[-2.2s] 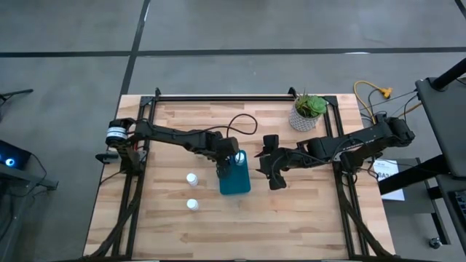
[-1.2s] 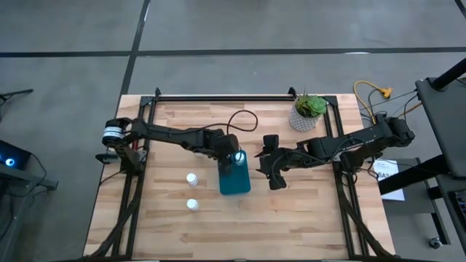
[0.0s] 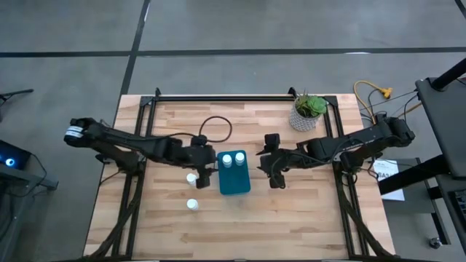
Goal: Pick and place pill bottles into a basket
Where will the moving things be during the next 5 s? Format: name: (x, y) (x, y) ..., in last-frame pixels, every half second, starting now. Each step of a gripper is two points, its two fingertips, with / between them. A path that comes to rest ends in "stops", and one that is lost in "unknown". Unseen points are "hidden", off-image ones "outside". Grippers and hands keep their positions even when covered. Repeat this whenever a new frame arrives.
robot's right gripper: (257, 167)/(256, 156) (259, 153)/(259, 142) (268, 143)/(268, 132) (271, 148)/(269, 138) (272, 148)/(269, 138) (270, 149)/(267, 140) (267, 149)/(264, 141) (267, 148)/(265, 139) stops

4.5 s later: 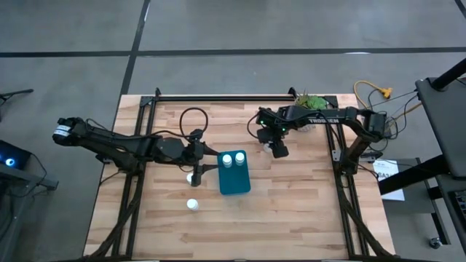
white pill bottle: (268, 147) (265, 146) (260, 151) (251, 157) (245, 162) (243, 166) (244, 169) stops
robot's right gripper: (268, 147)/(266, 141) (267, 144)/(265, 138) (260, 154)/(257, 148) (255, 159)/(252, 153) (249, 161)/(246, 155) (244, 168)/(241, 162) (245, 171)/(241, 166) stops

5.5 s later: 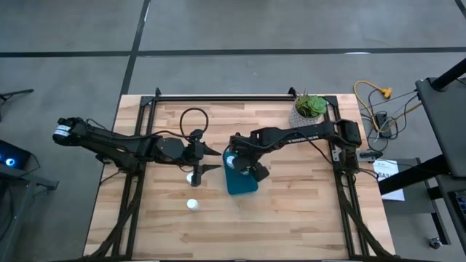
robot's left gripper: (221, 154)/(221, 164) (217, 152)/(217, 161) (208, 149)/(209, 158) (206, 157)/(207, 166) (206, 156)/(208, 165) (208, 169)/(207, 179) (207, 187)/(203, 200) (199, 195)/(196, 208) (198, 198)/(195, 211) stops
robot's right gripper: (245, 170)/(240, 163) (248, 168)/(243, 160) (251, 169)/(246, 161) (250, 169)/(245, 161) (250, 157)/(247, 147) (253, 150)/(251, 140) stops

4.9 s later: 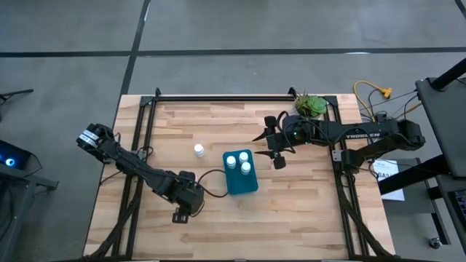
robot's left gripper: (193, 197)/(191, 210) (194, 198)/(192, 210) (195, 199)/(194, 211) (196, 199)/(194, 211) (195, 202)/(194, 210) (198, 202)/(197, 209) (208, 190)/(206, 197) (221, 172)/(220, 180) (231, 170)/(230, 177) (239, 168)/(237, 175) (241, 167)/(239, 174)
robot's right gripper: (254, 152)/(252, 142) (254, 152)/(252, 142) (254, 152)/(252, 142) (254, 152)/(252, 142) (254, 152)/(252, 142) (254, 152)/(252, 142) (259, 148)/(258, 138) (264, 146)/(263, 135) stops

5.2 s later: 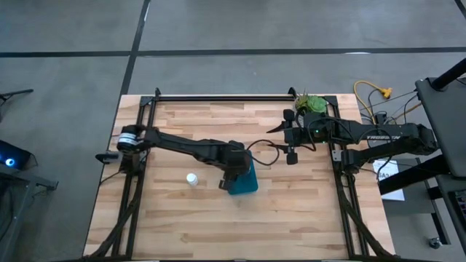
robot's left gripper: (240, 168)/(238, 174) (241, 168)/(239, 174) (237, 169)/(236, 175) (240, 168)/(238, 176) (243, 166)/(241, 174) (240, 162)/(238, 171) (217, 162)/(217, 170) (202, 171)/(200, 180) (193, 170)/(190, 184) stops

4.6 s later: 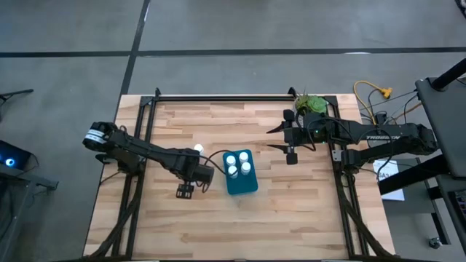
white pill bottle: (192, 179) (192, 179) (192, 179) hidden hidden (192, 180) (192, 180) (196, 180) (208, 182) (218, 185) (224, 184)
robot's left gripper: (194, 172)/(191, 185) (194, 173)/(192, 186) (197, 175)/(194, 187) (194, 178)/(193, 184) (194, 177)/(192, 187) (191, 177)/(189, 187) (191, 178)/(189, 186) (193, 179)/(192, 186) (209, 181)/(208, 188) (221, 181)/(219, 188) (228, 178)/(226, 185)

